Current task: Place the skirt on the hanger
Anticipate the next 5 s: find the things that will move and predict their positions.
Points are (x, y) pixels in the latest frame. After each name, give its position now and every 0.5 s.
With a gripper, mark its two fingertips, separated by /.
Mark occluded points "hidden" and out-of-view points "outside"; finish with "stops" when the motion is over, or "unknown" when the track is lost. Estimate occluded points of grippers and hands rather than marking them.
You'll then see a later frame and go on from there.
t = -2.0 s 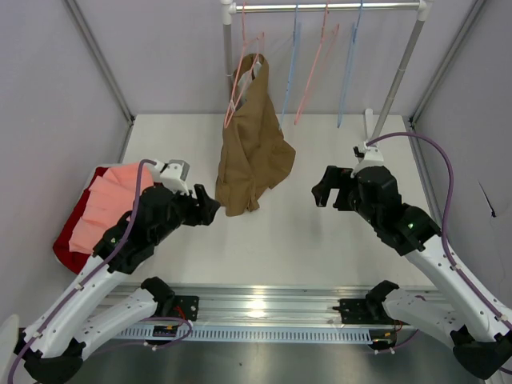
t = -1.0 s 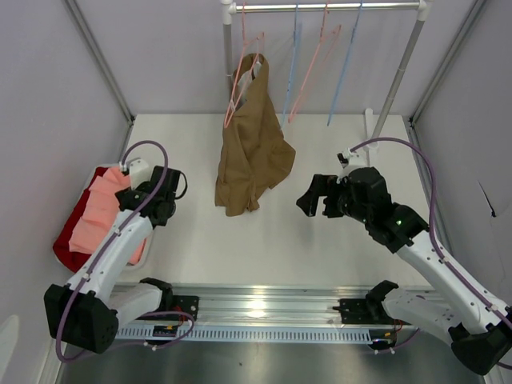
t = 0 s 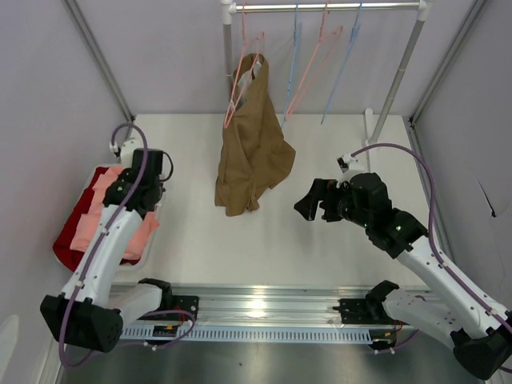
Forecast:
pink skirt: (115, 212) (145, 192) (167, 174) (234, 203) (257, 227) (258, 232) (258, 232) (258, 232) (258, 232) (258, 232) (264, 227)
robot's left gripper: (144, 190)/(144, 190) (118, 135)/(118, 135) (132, 81)/(132, 81) (232, 124)/(232, 124) (244, 182)/(244, 182) (232, 232)/(232, 232) (226, 248)/(226, 248) (226, 251)/(226, 251) (227, 250)/(227, 250) (227, 249)/(227, 249) (231, 240)/(231, 240)
robot's right gripper: (296, 205)/(319, 204) (290, 202)/(314, 200) (288, 200)/(312, 198) (290, 187)/(314, 186) (300, 213)/(324, 216) (295, 220)/(319, 225) (286, 202)/(310, 206) (294, 222)/(317, 226) (298, 229)/(321, 232) (299, 233)/(319, 235) (307, 218)/(307, 218)

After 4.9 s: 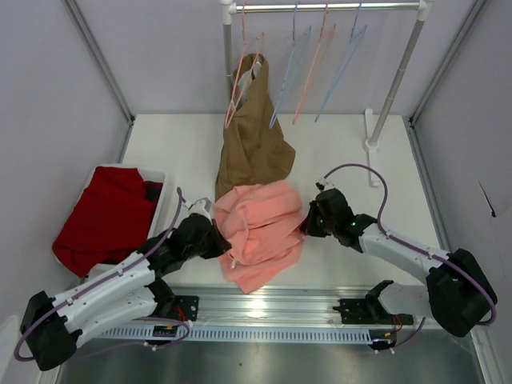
pink skirt: (258, 231) (309, 194) (297, 211) (298, 215) (298, 215) (298, 215) (298, 216) (301, 218) stops
robot's left gripper: (229, 245)/(229, 245) (243, 200)/(243, 200) (245, 248)/(246, 248) (246, 250)/(259, 252) (236, 258)/(250, 261) (242, 265)/(255, 266) (253, 258)/(253, 258) (259, 253)/(259, 253) (261, 256)/(261, 256) (272, 247)/(272, 247) (263, 195)/(263, 195)
robot's right gripper: (303, 227)/(303, 227) (341, 145)/(341, 145) (323, 239)/(323, 239) (320, 243)/(320, 243) (320, 244)/(320, 244) (320, 243)/(320, 243) (318, 244)/(329, 248) (310, 256)/(328, 260) (313, 270)/(329, 275) (315, 237)/(315, 237) (330, 162)/(330, 162)

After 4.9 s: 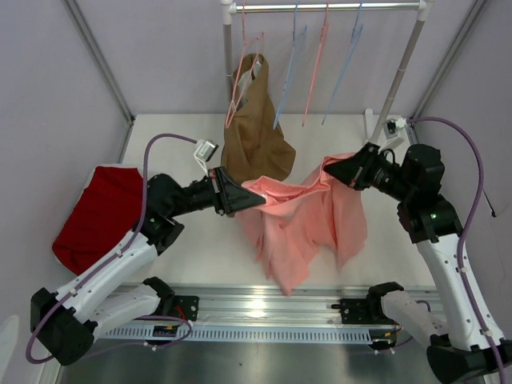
pink skirt: (306, 217) (290, 214) (290, 225) stops
robot's left gripper: (266, 199)/(266, 199) (249, 188)/(249, 188) (251, 200)/(251, 200) (252, 242)/(252, 242) (241, 246)/(250, 244) (236, 247)/(249, 246) (235, 234)/(249, 237) (233, 222)/(246, 226) (229, 220)/(244, 224) stops
robot's right gripper: (326, 166)/(326, 166) (336, 168)/(336, 168) (310, 194)/(310, 194) (305, 235)/(305, 235) (311, 243)/(323, 247) (315, 239)/(333, 245) (322, 196)/(343, 203) (351, 82)/(372, 91) (338, 62)/(361, 68) (349, 72)/(361, 74) (354, 70)/(362, 71)

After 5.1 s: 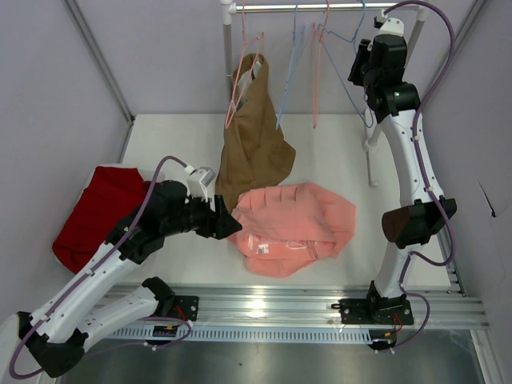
blue wire hanger: (351, 61) (352, 61) (356, 56) (370, 58) (365, 113) (334, 217) (333, 232) (332, 247) (330, 254) (326, 255) (317, 251)
robot's left gripper: (227, 222)/(241, 226) (227, 222)/(241, 227) (227, 222)/(241, 226) (227, 222)/(241, 226) (230, 224)/(242, 227) (244, 250)/(252, 254) (249, 249)/(253, 250) (246, 248)/(252, 248) (249, 246)/(250, 246) stops
robot's right gripper: (355, 67)/(362, 68) (353, 64)/(360, 66) (356, 58)/(357, 58) (369, 53)/(369, 53) (373, 125)/(373, 125) (332, 220)/(332, 220) (333, 245)/(333, 245) (330, 255)/(330, 255) (330, 258)/(331, 258) (326, 259)/(326, 259) (316, 257)/(316, 257)

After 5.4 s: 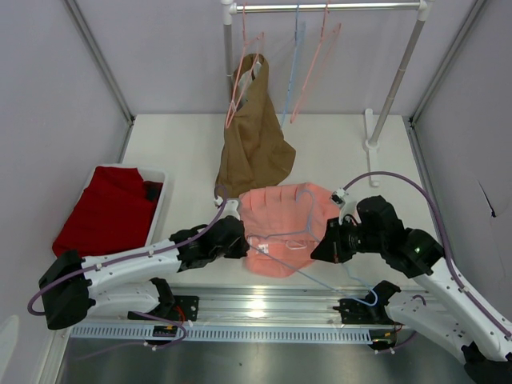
blue wire hanger: (310, 248) (306, 246) (297, 245) (293, 245) (291, 245) (289, 244) (289, 244) (288, 245) (286, 243) (283, 241) (281, 239)
robot's left gripper: (248, 246)/(248, 246) (250, 244)/(250, 244) (253, 238)/(253, 238) (250, 240)/(250, 240) (237, 237)/(243, 237) (233, 238)/(237, 238) (220, 244)/(228, 244) (222, 241)/(223, 242) (224, 237)/(224, 237) (227, 235)/(230, 235) (223, 234)/(231, 235)
robot's right gripper: (312, 255)/(312, 255) (309, 253)/(309, 253) (299, 252)/(299, 252) (294, 251)/(294, 251) (292, 252)/(292, 252) (290, 251)/(290, 251) (290, 251)/(290, 251) (289, 252)/(289, 252) (287, 252)/(287, 251) (282, 246)/(282, 246) (282, 244)/(282, 244)

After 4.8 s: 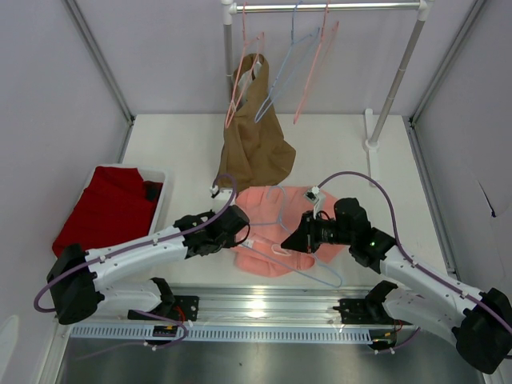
blue wire hanger: (281, 239) (281, 239) (281, 239) (280, 237) (278, 236) (277, 235) (278, 235) (280, 235) (284, 236) (290, 236) (294, 237)
robot's left gripper: (225, 235)/(231, 235) (224, 233)/(232, 233) (233, 233)/(233, 233) (235, 234)/(235, 234) (238, 237)/(238, 237) (240, 239)/(240, 239) (244, 239)/(244, 239) (238, 242)/(238, 242) (250, 242)/(250, 242) (252, 241)/(252, 241) (255, 241)/(255, 241)
robot's right gripper: (282, 244)/(282, 244) (282, 244)/(282, 244) (282, 244)/(282, 244) (279, 243)/(279, 243) (277, 240)/(277, 240) (276, 240)/(276, 240) (276, 242)/(276, 242) (268, 240)/(268, 239) (267, 234)/(278, 230) (269, 227)/(289, 224) (281, 218)/(303, 219)

